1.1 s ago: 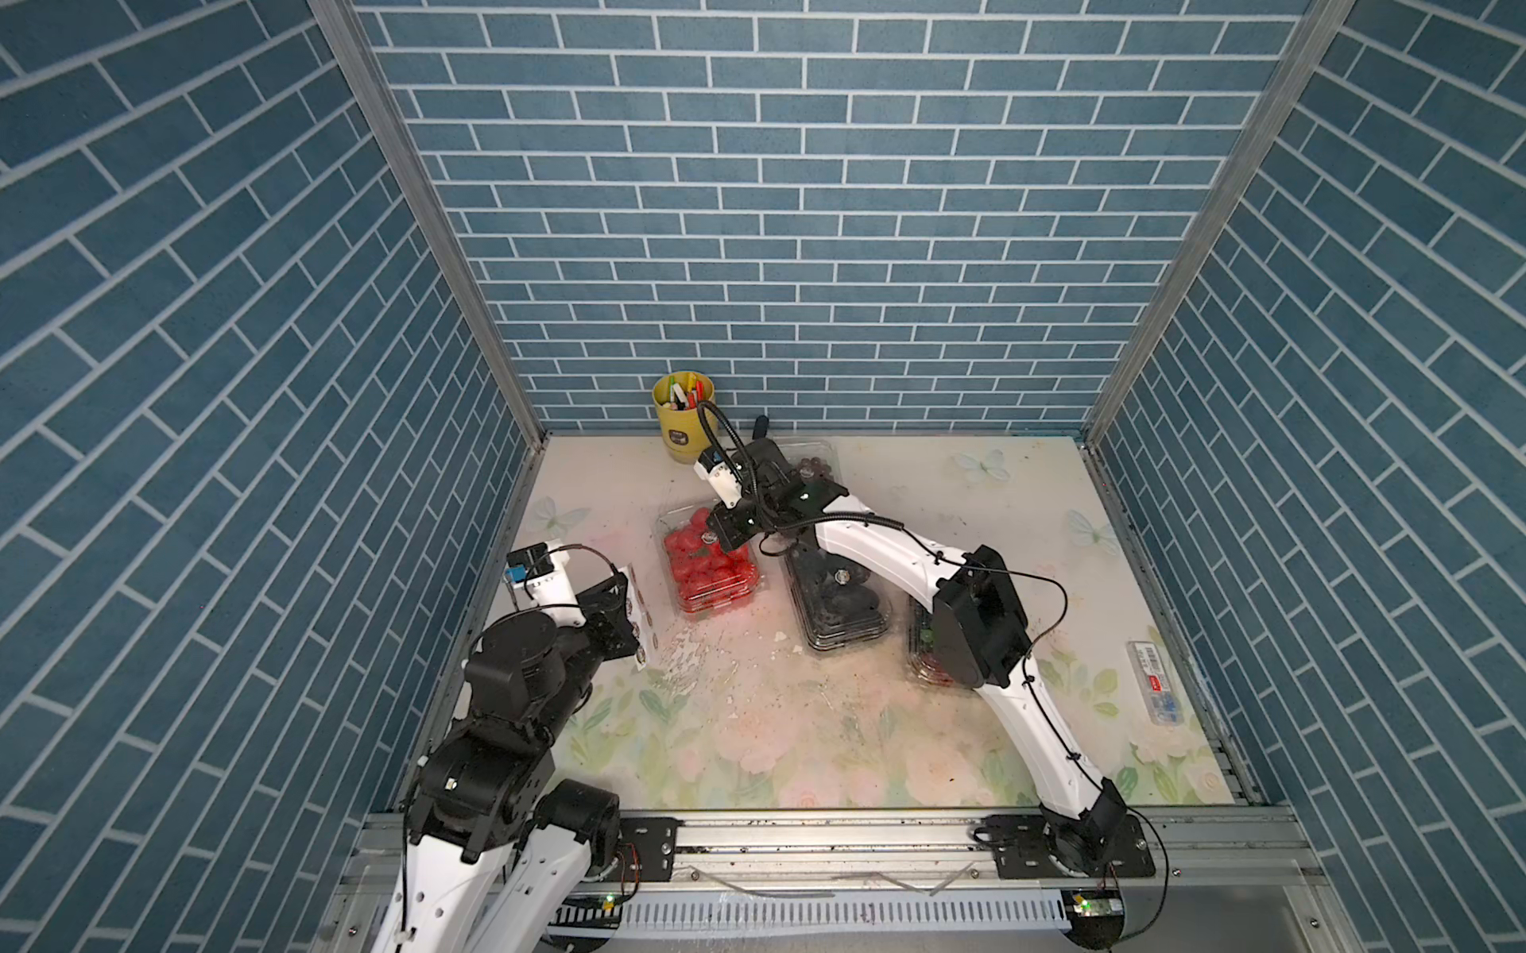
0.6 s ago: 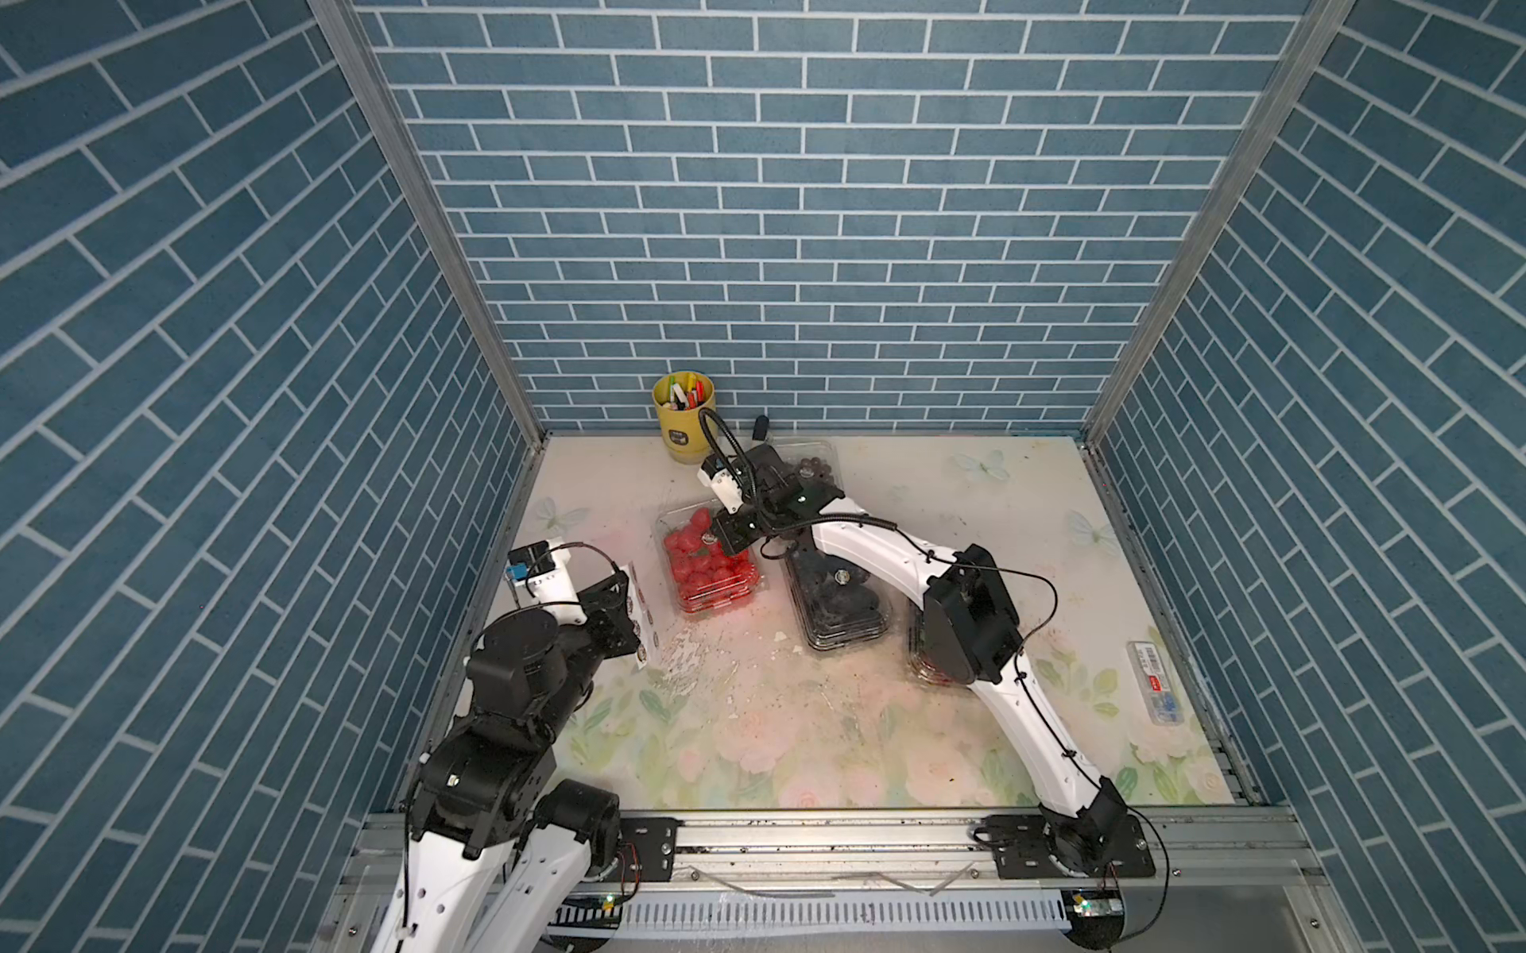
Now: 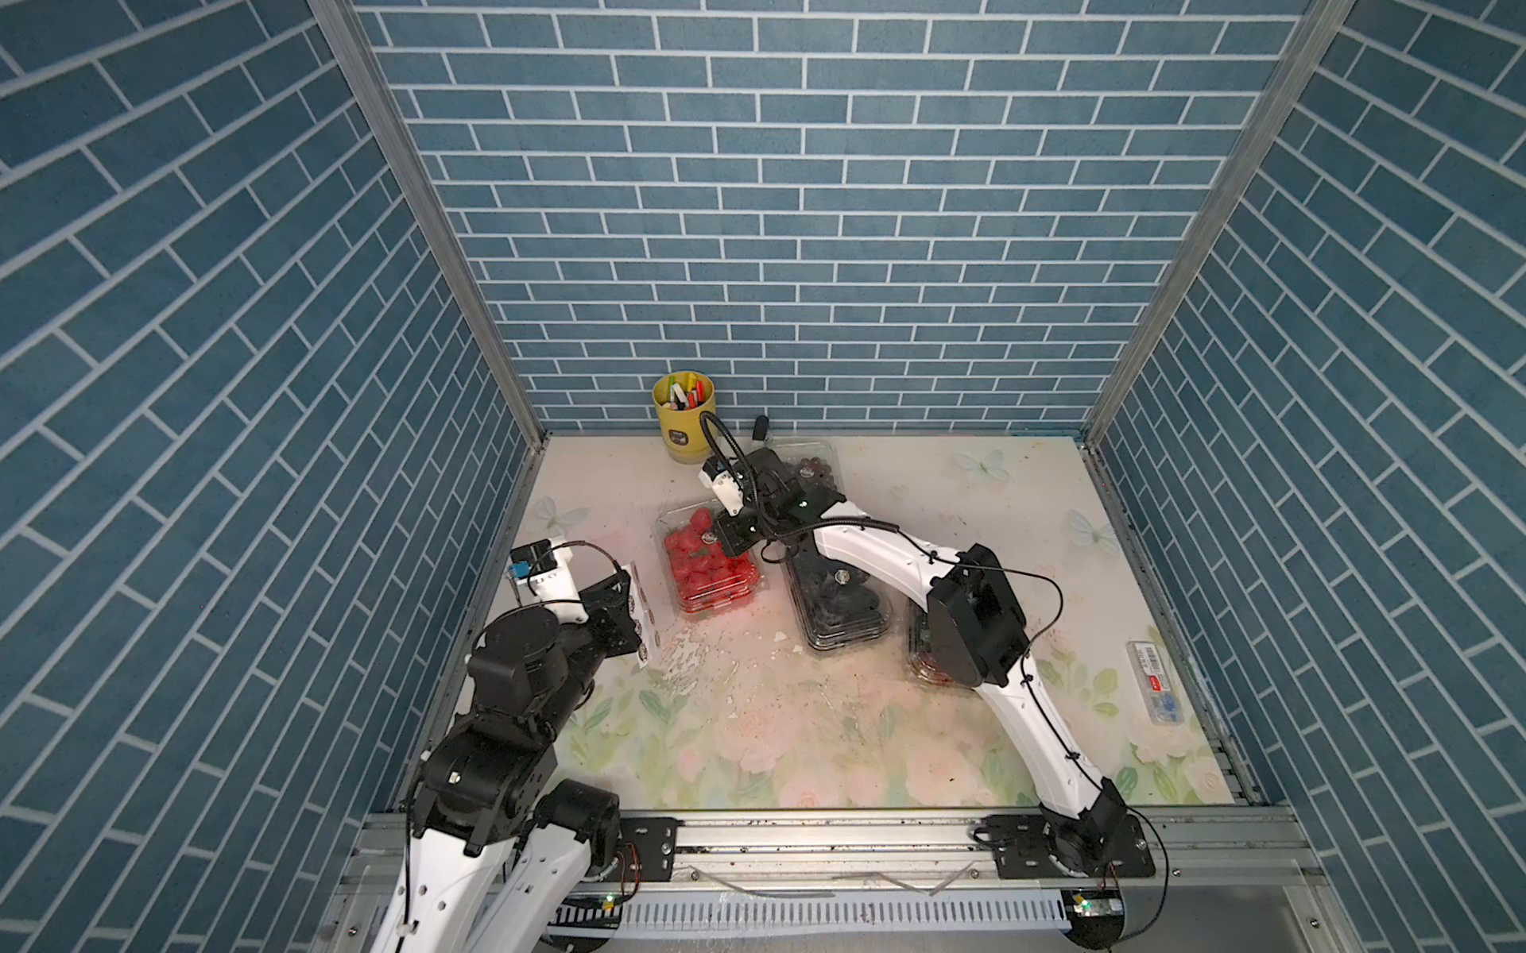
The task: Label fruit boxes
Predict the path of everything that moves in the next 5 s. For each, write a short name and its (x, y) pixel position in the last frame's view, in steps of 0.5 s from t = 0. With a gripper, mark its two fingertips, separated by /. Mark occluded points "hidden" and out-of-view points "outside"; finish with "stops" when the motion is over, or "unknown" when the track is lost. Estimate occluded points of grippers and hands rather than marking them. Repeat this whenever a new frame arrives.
white sticker sheet: (641, 615) (641, 615) (641, 615) (657, 608) (713, 588) (780, 560) (792, 543) (799, 538) (917, 512) (1004, 512) (1016, 536)
left gripper: (627, 569)/(632, 574) (627, 569)/(632, 574) (627, 569)/(632, 574) (646, 563)/(651, 569) (703, 544)/(708, 551) (768, 519)/(772, 527) (780, 503)/(782, 510) (780, 503)/(782, 510) (759, 521)/(755, 558) (739, 538)/(734, 591) (709, 541)/(718, 590)
right gripper: (713, 538)/(718, 543) (708, 542)/(713, 547) (703, 546)/(708, 550) (732, 530)/(739, 542) (777, 526)/(791, 553) (799, 519)/(818, 550) (806, 517)/(815, 529) (811, 510)/(813, 517) (925, 495)/(926, 504) (1016, 505)/(1017, 513) (1042, 521)/(1040, 536)

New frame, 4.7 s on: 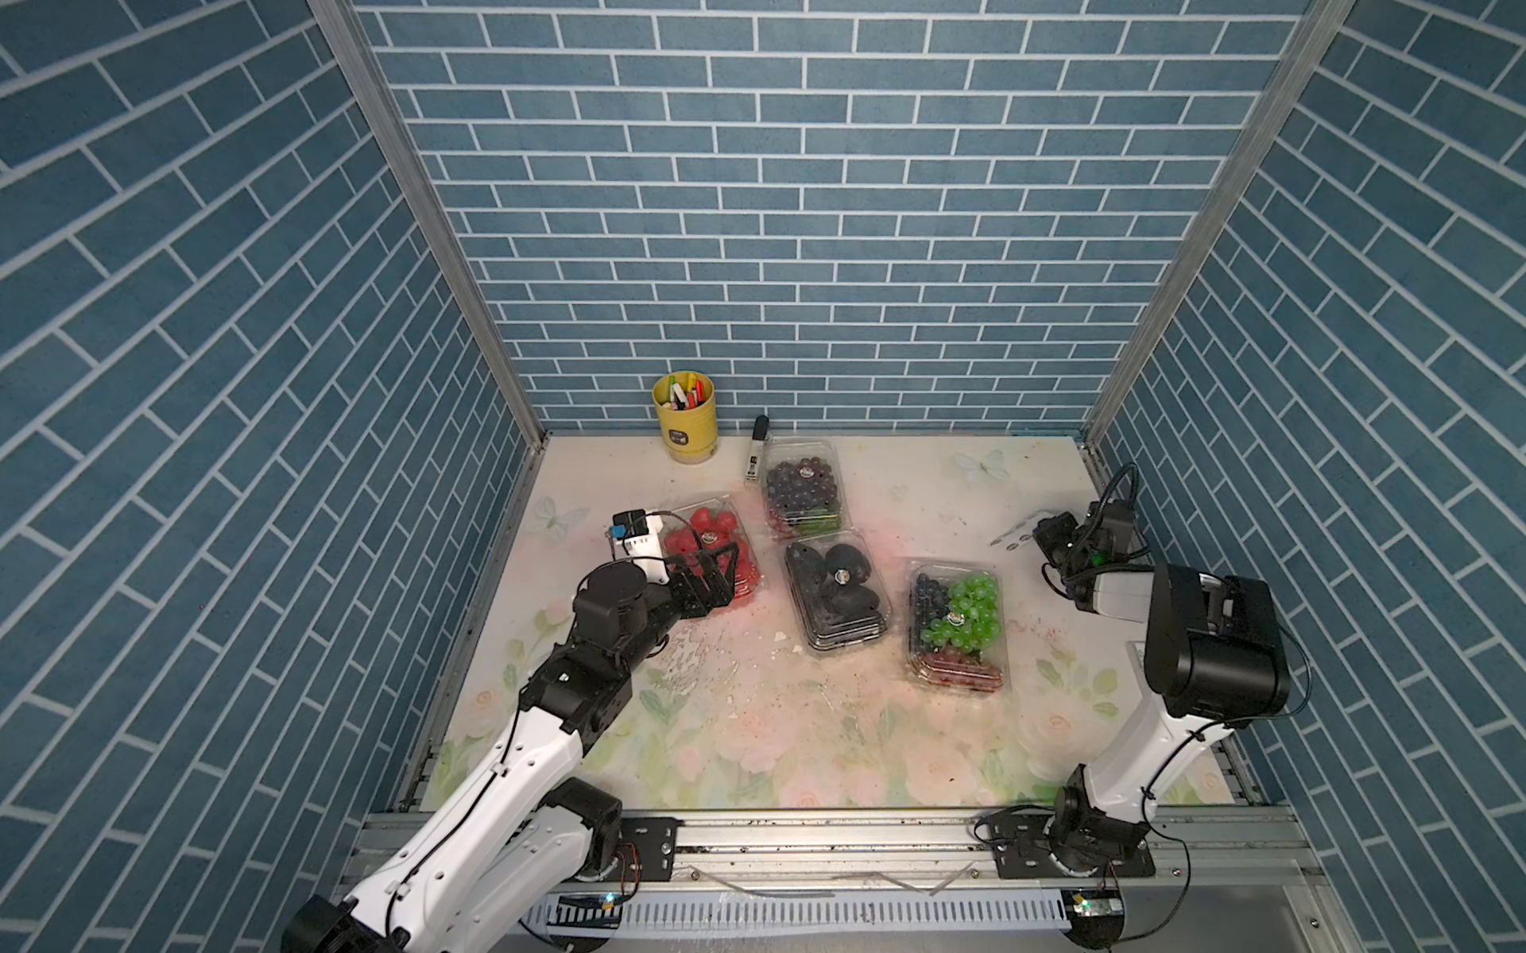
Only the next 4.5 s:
left gripper: (732, 546)/(730, 596) (694, 538)/(711, 586) (610, 548)/(665, 562) (576, 585)/(636, 585) (582, 571)/(644, 571) (585, 567)/(647, 567) stops
right gripper: (1037, 524)/(1040, 531) (1044, 519)/(1040, 538) (1028, 553)/(1073, 558) (1021, 578)/(1074, 585) (1020, 564)/(1075, 571) stops

